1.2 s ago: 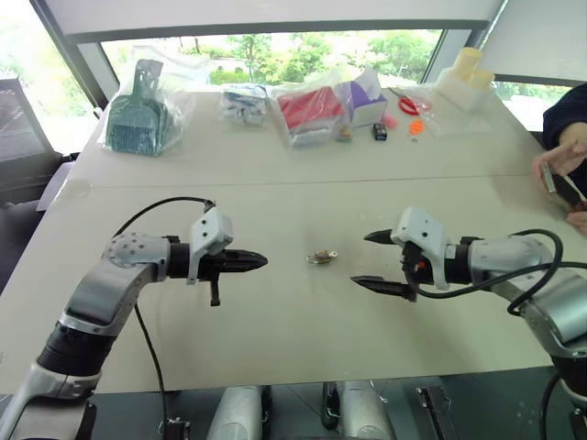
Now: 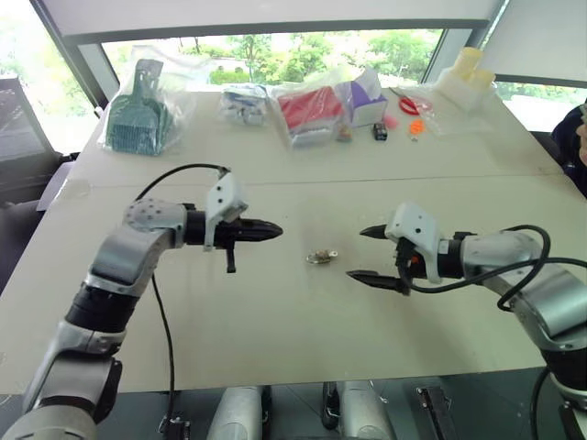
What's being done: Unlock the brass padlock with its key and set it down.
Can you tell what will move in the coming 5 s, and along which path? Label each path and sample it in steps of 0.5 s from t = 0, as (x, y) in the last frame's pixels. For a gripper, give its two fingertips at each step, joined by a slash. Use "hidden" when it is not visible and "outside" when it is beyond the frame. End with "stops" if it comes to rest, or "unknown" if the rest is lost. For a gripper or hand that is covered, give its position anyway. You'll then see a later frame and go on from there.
brass padlock with key: (321, 258) (323, 258) (325, 258) (309, 253) (282, 236) (278, 225) (281, 220) (281, 213) (281, 209) (281, 207) (281, 202)
left gripper: (283, 229)/(283, 232) (309, 232)/(312, 259) (325, 245)/(329, 273) (314, 247)/(318, 260) (287, 230)/(289, 245) (284, 218)/(286, 233) (288, 212)/(288, 228) (289, 206)/(289, 221) (288, 202)/(288, 218) (288, 200)/(287, 217) (285, 192)/(284, 219)
right gripper: (359, 233)/(346, 272) (361, 238)/(345, 276) (361, 241)/(345, 279) (354, 234)/(340, 274) (324, 207)/(316, 253) (297, 203)/(295, 229) (290, 215)/(291, 220) (291, 211)/(292, 214) (284, 191)/(288, 215) (278, 191)/(281, 215) (277, 198)/(278, 207)

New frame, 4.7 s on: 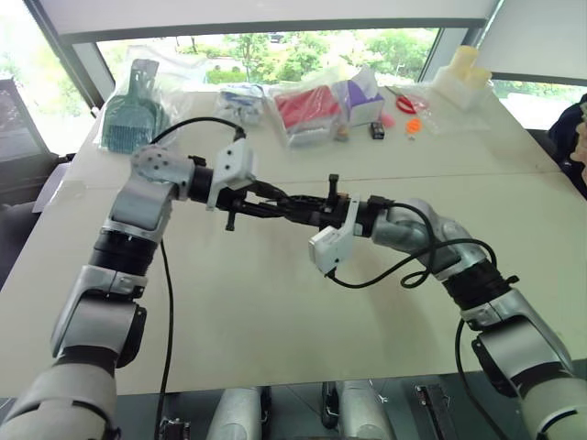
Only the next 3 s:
brass padlock with key: (281, 203) (281, 201) (282, 201) (283, 202) (284, 200) (289, 206) (304, 229)
left gripper: (287, 196)/(286, 214) (284, 189)/(283, 223) (278, 180)/(278, 216) (272, 194)/(272, 197) (272, 199)/(272, 202) (267, 202)/(267, 205) (254, 216)/(254, 219)
right gripper: (277, 200)/(278, 209) (276, 198)/(277, 206) (276, 196)/(277, 205) (278, 197)/(278, 205) (279, 196)/(279, 204) (284, 202)/(285, 211) (300, 224)/(304, 236)

